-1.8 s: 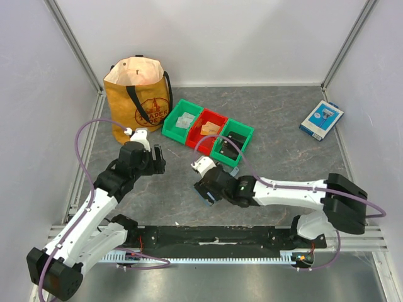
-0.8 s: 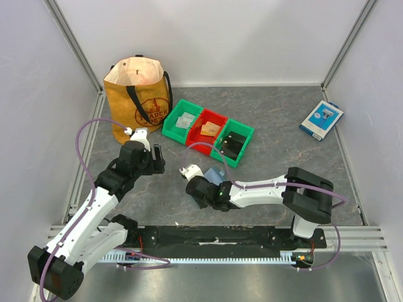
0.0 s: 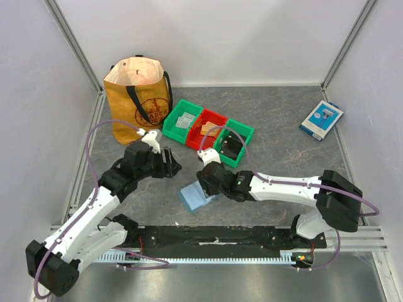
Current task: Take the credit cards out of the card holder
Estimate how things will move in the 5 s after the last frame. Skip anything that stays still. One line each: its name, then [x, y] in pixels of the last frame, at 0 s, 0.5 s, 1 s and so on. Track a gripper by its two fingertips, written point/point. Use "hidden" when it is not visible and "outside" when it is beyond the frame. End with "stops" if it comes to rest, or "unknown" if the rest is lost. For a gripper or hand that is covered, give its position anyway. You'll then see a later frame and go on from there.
robot's left gripper: [168, 166]/[181, 167] [190, 191]/[193, 191] [189, 200]/[190, 200] [190, 200]/[191, 200] [186, 198]/[187, 198] [176, 190]/[179, 189] [180, 196]/[184, 195] [180, 199]/[183, 198] [180, 200]/[184, 199] [180, 198]/[184, 197] [176, 193]/[180, 192]
robot's right gripper: [204, 187]/[216, 180] [211, 191]/[218, 187] [211, 192]/[218, 188] [212, 193]/[215, 192] [195, 200]/[196, 199] [192, 199]/[199, 193] [203, 192]/[213, 187] [205, 193]/[216, 189] [206, 193]/[212, 190] [191, 203]/[196, 199] [193, 199]/[203, 190]

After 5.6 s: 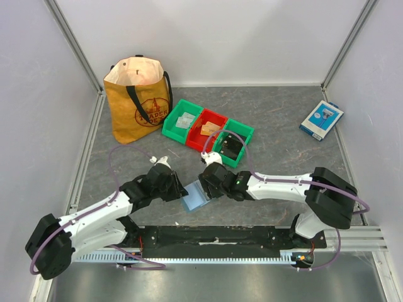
robot's right gripper: [206, 191]/[218, 185] [207, 194]/[217, 189] [208, 193]/[214, 190] [199, 196]/[203, 193] [189, 207]/[193, 203] [199, 189]/[203, 187] [199, 193]/[201, 192] stops

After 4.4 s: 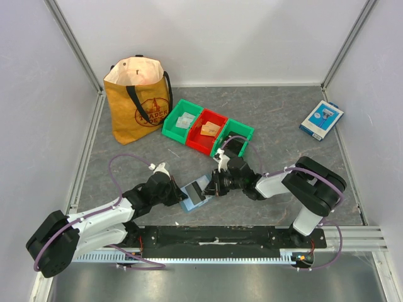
black credit card: [195, 193] [195, 193] [201, 186] [205, 179] [209, 173] [213, 168] [217, 170] [207, 161] [204, 168] [210, 177] [213, 179]
robot's left gripper: [186, 196]/[186, 196] [186, 196]/[186, 196] [186, 197]/[186, 197] [179, 183]/[191, 184] [198, 177]/[211, 192] [213, 173]/[221, 186] [217, 175]/[217, 175] [199, 163]/[199, 163] [198, 170]/[198, 170] [203, 178]/[203, 178] [205, 179]/[205, 179]
robot's right gripper: [203, 193]/[203, 193] [200, 193]/[201, 193] [205, 187]/[205, 187] [212, 178]/[212, 178] [215, 172]/[215, 172] [218, 170]/[218, 170] [220, 170]/[220, 170] [217, 163]/[228, 158] [215, 174]/[222, 161] [218, 172]/[224, 160] [220, 175]/[221, 171]

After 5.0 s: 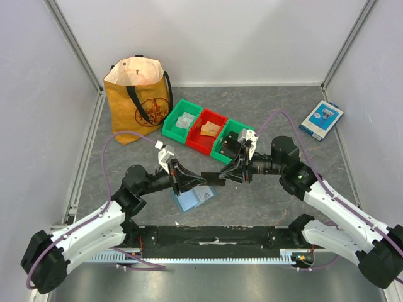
black credit card: [213, 179] [215, 172] [227, 150] [232, 147] stops
robot's left gripper: [206, 179]/[206, 179] [197, 165]/[204, 174] [161, 150]/[179, 155] [153, 157]/[172, 160] [152, 156]/[171, 160] [159, 160]/[176, 164] [179, 179]/[189, 181] [182, 192]/[190, 192] [183, 198]/[189, 198] stops
robot's right gripper: [220, 175]/[221, 171] [223, 169]/[223, 169] [237, 144]/[237, 144] [238, 141]/[238, 141] [234, 143]/[234, 143] [237, 136]/[244, 133] [216, 162]/[223, 159] [201, 186]/[208, 182] [204, 190]/[211, 187] [208, 188]/[215, 185] [209, 189]/[213, 187]

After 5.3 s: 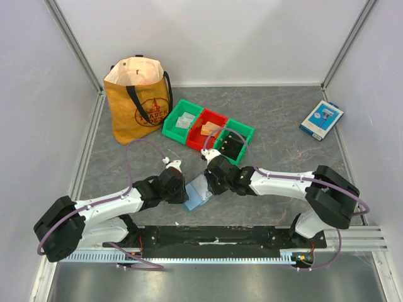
robot's left gripper: [185, 198]/[188, 198] [186, 198]/[188, 198] [184, 199]/[187, 199] [177, 194]/[180, 194] [187, 197]/[188, 197] [187, 198]/[187, 198] [187, 198]/[187, 198] [187, 197]/[187, 197] [186, 197]/[186, 197] [184, 199]/[185, 199] [189, 196]/[190, 196]
robot's right gripper: [209, 189]/[211, 188] [201, 192]/[203, 190] [196, 198]/[199, 195] [196, 195]/[201, 191] [201, 187]/[204, 185] [200, 190]/[202, 190] [200, 191]/[201, 190] [202, 189]/[202, 189] [204, 189]/[206, 188] [202, 189]/[203, 189] [201, 189]/[203, 189]

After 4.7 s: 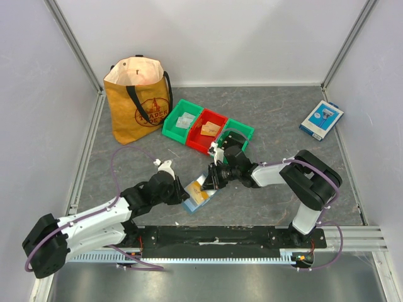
gold credit card: [197, 193] [197, 193] [200, 189] [207, 180] [211, 167] [212, 161] [212, 161] [210, 166] [210, 179] [210, 183] [209, 177]
robot's left gripper: [187, 196]/[188, 195] [189, 197]/[190, 197] [190, 197]/[190, 197] [186, 195]/[194, 195] [193, 177]/[204, 177] [204, 171]/[211, 173] [210, 169]/[210, 169] [204, 170]/[204, 170] [202, 184]/[202, 184] [202, 189]/[202, 189] [176, 157]/[188, 167]
robot's right gripper: [202, 189]/[203, 188] [202, 190]/[202, 189] [204, 186]/[204, 186] [213, 177]/[213, 177] [216, 166]/[216, 166] [218, 162]/[218, 162] [218, 162]/[218, 162] [219, 159]/[228, 151] [216, 174]/[219, 158] [214, 180]/[214, 180] [214, 165]/[214, 165]

